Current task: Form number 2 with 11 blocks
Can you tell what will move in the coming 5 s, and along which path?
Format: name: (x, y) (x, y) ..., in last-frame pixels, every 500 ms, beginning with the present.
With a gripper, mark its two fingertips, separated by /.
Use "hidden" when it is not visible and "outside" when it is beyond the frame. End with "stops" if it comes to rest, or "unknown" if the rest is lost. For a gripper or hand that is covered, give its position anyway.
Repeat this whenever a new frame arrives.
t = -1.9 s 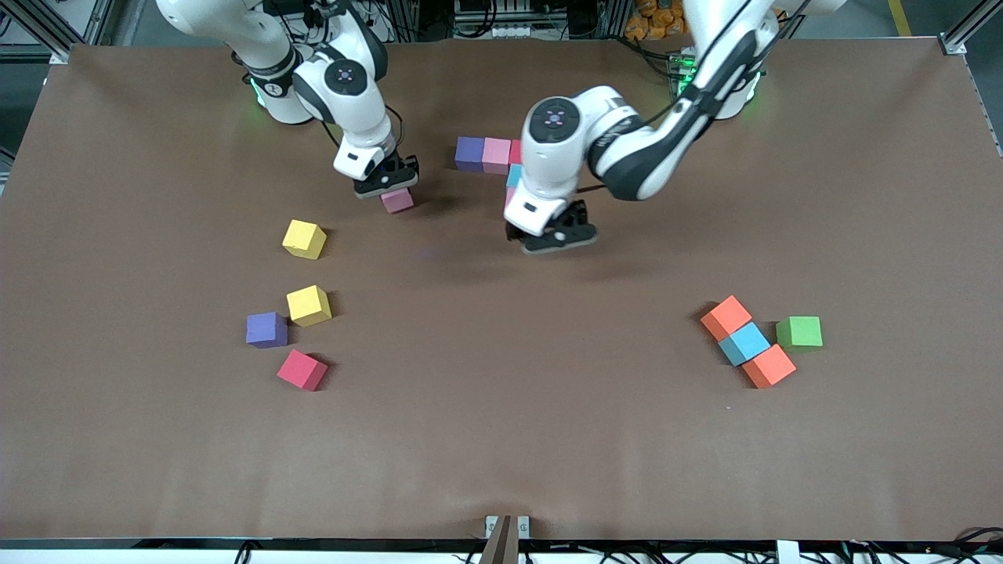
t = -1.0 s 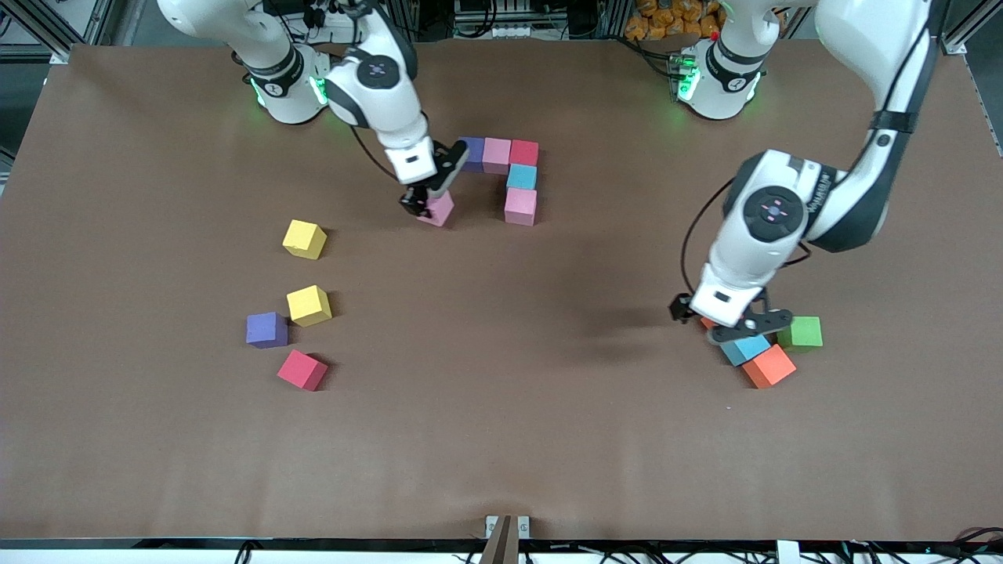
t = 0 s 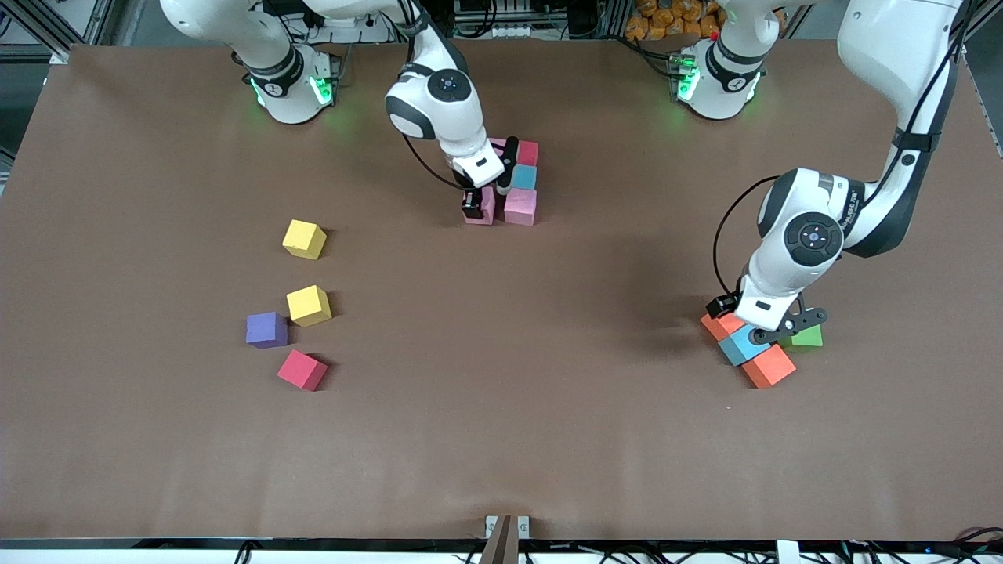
orange block: (726, 318) (726, 318) (726, 318) (726, 318) (726, 318) (729, 318) (732, 316) (705, 320) (620, 306) (537, 263) (476, 223)
robot's left gripper: (720, 315)/(761, 299) (709, 318)/(746, 300) (714, 317)/(750, 299) (718, 323)/(752, 303) (717, 326)/(752, 306) (723, 327)/(757, 307) (727, 326)/(749, 312) (700, 330)/(718, 314) (617, 317)/(632, 297) (533, 274)/(543, 251) (470, 222)/(479, 200)
robot's right gripper: (479, 217)/(483, 198) (485, 216)/(489, 196) (490, 215)/(495, 195) (492, 214)/(497, 195) (492, 214)/(497, 193) (491, 219)/(499, 187) (487, 214)/(497, 181) (437, 232)/(456, 198) (349, 285)/(384, 254) (293, 331)/(326, 297) (286, 366)/(314, 330)

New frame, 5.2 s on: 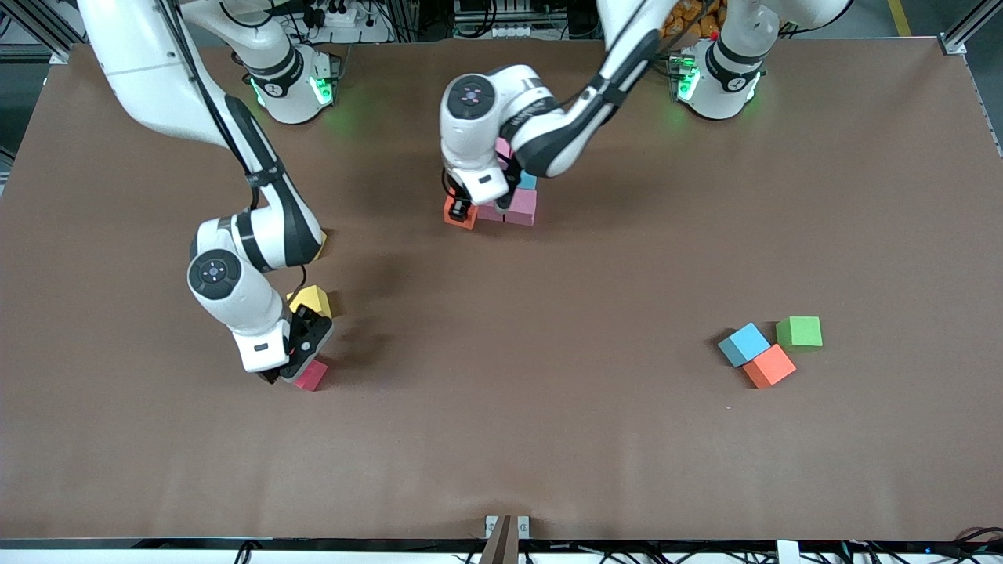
red block: (303, 370) (304, 371) (304, 371) (309, 372) (318, 372) (335, 363) (349, 354) (360, 345) (375, 330) (392, 312) (409, 295)
robot's left gripper: (461, 216)/(469, 194) (448, 205)/(454, 183) (452, 204)/(455, 181) (452, 198)/(455, 177) (454, 200)/(457, 178) (458, 200)/(461, 178) (461, 198)/(464, 176) stops
robot's right gripper: (286, 374)/(313, 338) (285, 390)/(313, 355) (280, 392)/(308, 358) (292, 385)/(311, 364) (304, 378)/(322, 359) (316, 368)/(336, 352) (336, 356)/(359, 345) (342, 347)/(366, 339) (361, 326)/(386, 322) (361, 315)/(385, 314) (393, 292)/(417, 293)

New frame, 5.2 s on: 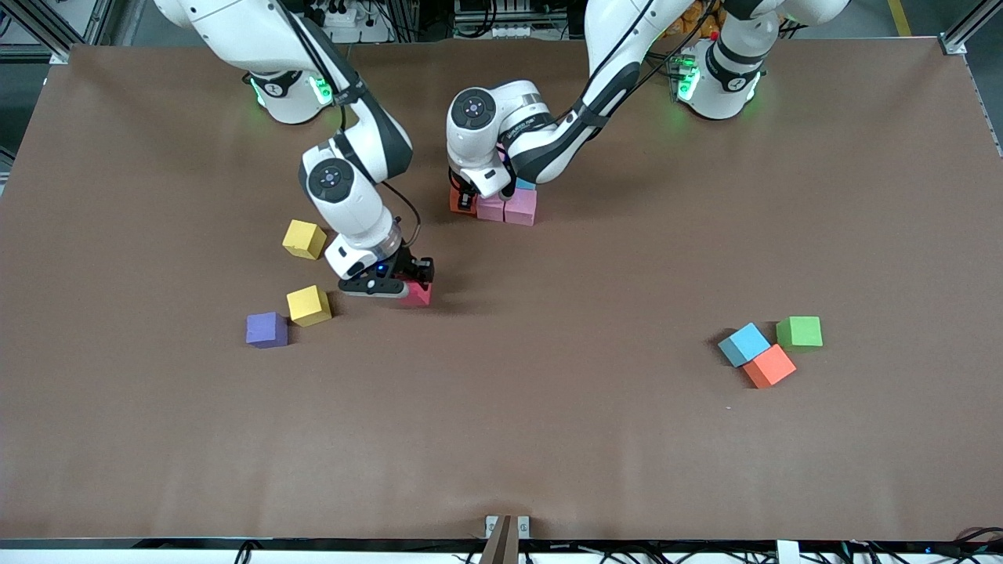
red block: (414, 290) (414, 289) (416, 284) (428, 272) (445, 253) (450, 239) (452, 233) (457, 227) stops
robot's left gripper: (465, 203)/(469, 182) (465, 209)/(471, 173) (463, 206)/(470, 170) (477, 215)/(486, 177) (546, 272)/(558, 232) (643, 323)/(663, 283) (732, 345)/(761, 311) (754, 359)/(786, 331) (746, 361)/(777, 335) (740, 357)/(771, 332) (735, 355)/(762, 333)
robot's right gripper: (402, 286)/(425, 287) (401, 284)/(424, 285) (401, 283)/(424, 284) (417, 268)/(440, 270) (436, 244)/(458, 247) (439, 232)/(461, 236) (443, 226)/(465, 230) (448, 221)/(470, 226) (450, 219)/(472, 223) (439, 223)/(477, 232) (360, 264)/(403, 264)

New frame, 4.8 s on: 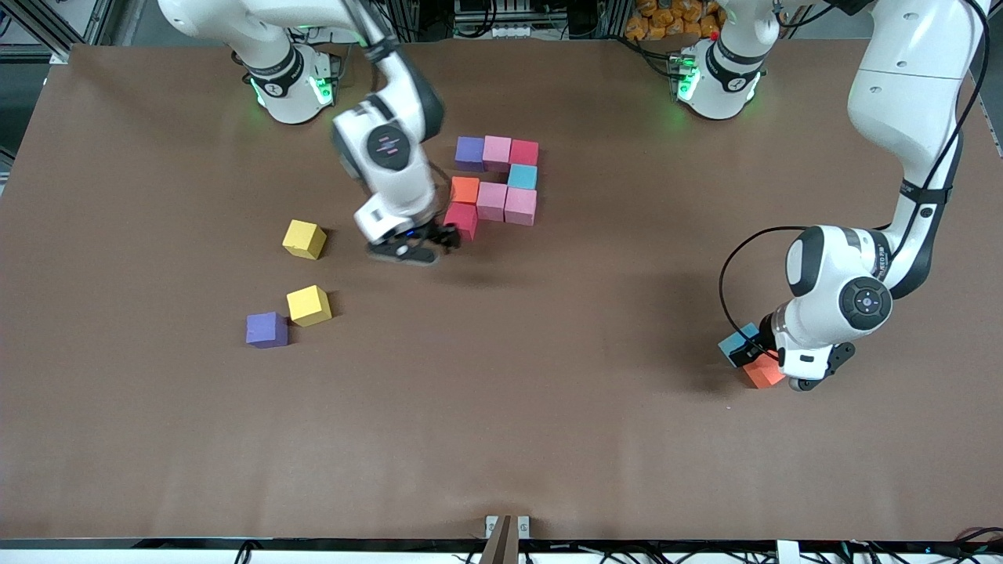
light blue block: (743, 345) (716, 345) (687, 343) (618, 318) (548, 292) hidden hidden hidden (461, 254) stops
yellow block: (309, 306) (309, 306) (309, 306) (309, 306) (309, 306) (309, 306) (309, 307) (315, 310) (328, 305) stops
robot's left gripper: (736, 356)/(767, 331) (735, 353)/(754, 337) (680, 351)/(701, 339) (578, 327)/(602, 323) (524, 290)/(550, 289) (492, 278)/(518, 276) (467, 264)/(492, 263) (457, 256)/(482, 255) (449, 250)/(473, 250) stops
robot's right gripper: (405, 244)/(446, 250) (329, 276)/(373, 270) (289, 301)/(332, 287) (280, 322)/(321, 307) (279, 322)/(319, 309) (283, 316)/(322, 305) (294, 315)/(320, 308) (300, 317)/(326, 310) (313, 310)/(339, 305) stops

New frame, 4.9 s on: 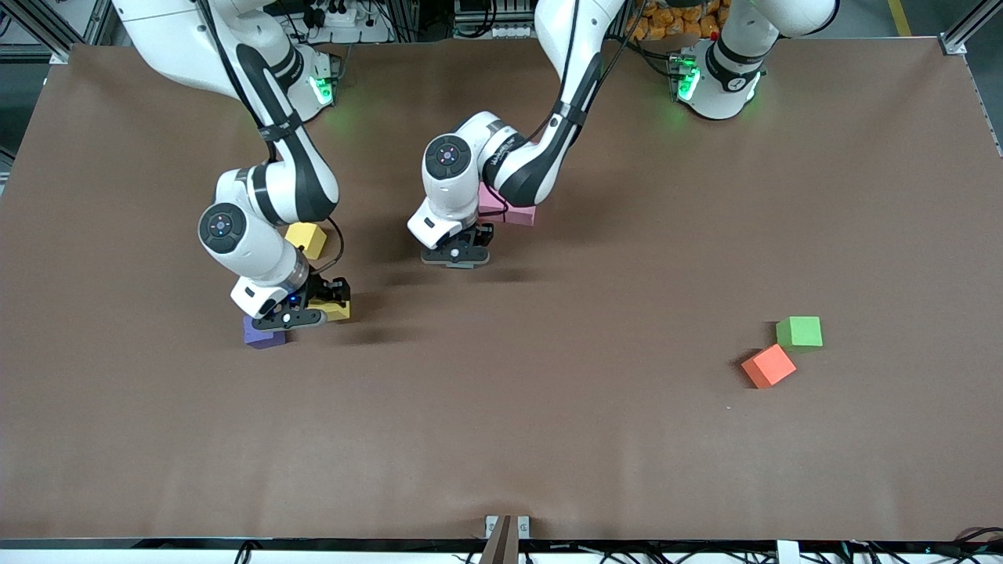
yellow block: (331, 304) (331, 304) (331, 304) (340, 302) (373, 293) (405, 284) (434, 277) (459, 270) (485, 263) stops
robot's left gripper: (448, 248)/(471, 248) (447, 248)/(470, 249) (437, 246)/(470, 247) (425, 243)/(466, 244) (441, 251)/(485, 249) (485, 284)/(532, 281) (579, 333)/(628, 321) (699, 352)/(746, 338) (759, 347)/(808, 340) (785, 343)/(834, 346) (780, 337)/(828, 349)
robot's right gripper: (316, 307)/(342, 304) (316, 307)/(343, 304) (316, 307)/(343, 303) (316, 305)/(343, 302) (332, 302)/(359, 299) (374, 294)/(401, 287) (450, 261)/(474, 246) (490, 259)/(503, 236) (488, 274)/(492, 250) (493, 270)/(495, 246) (486, 272)/(487, 248)

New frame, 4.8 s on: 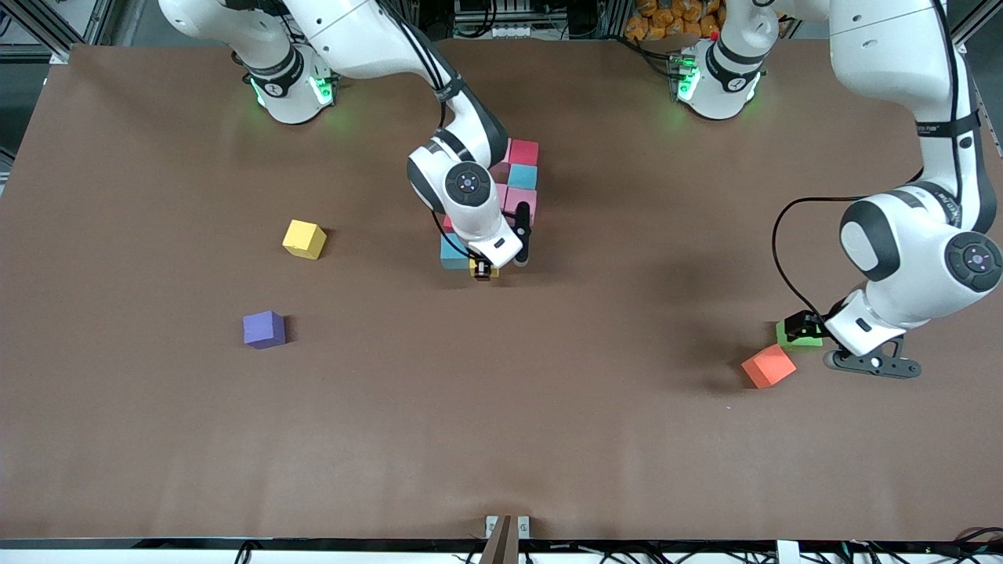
orange block: (768, 367) (768, 367) (768, 367) (768, 367) (768, 367) (768, 367) (767, 367) (765, 367) (752, 363) (715, 360) (683, 357)
robot's left gripper: (790, 339)/(839, 345) (777, 338)/(822, 359) (757, 343)/(797, 370) (766, 347)/(805, 376) (762, 349)/(801, 378) (760, 352)/(798, 381) (757, 353)/(794, 382) (747, 356)/(783, 382) (741, 363)/(764, 379) (700, 363)/(723, 377) (650, 358)/(675, 363)
robot's right gripper: (486, 272)/(488, 248) (485, 272)/(486, 247) (479, 268)/(480, 244) (478, 269)/(481, 241) (476, 271)/(482, 233) (429, 272)/(444, 230) (291, 327)/(325, 290) (158, 311)/(204, 286) (89, 262)/(146, 247) (85, 258)/(144, 243) (77, 257)/(138, 249)

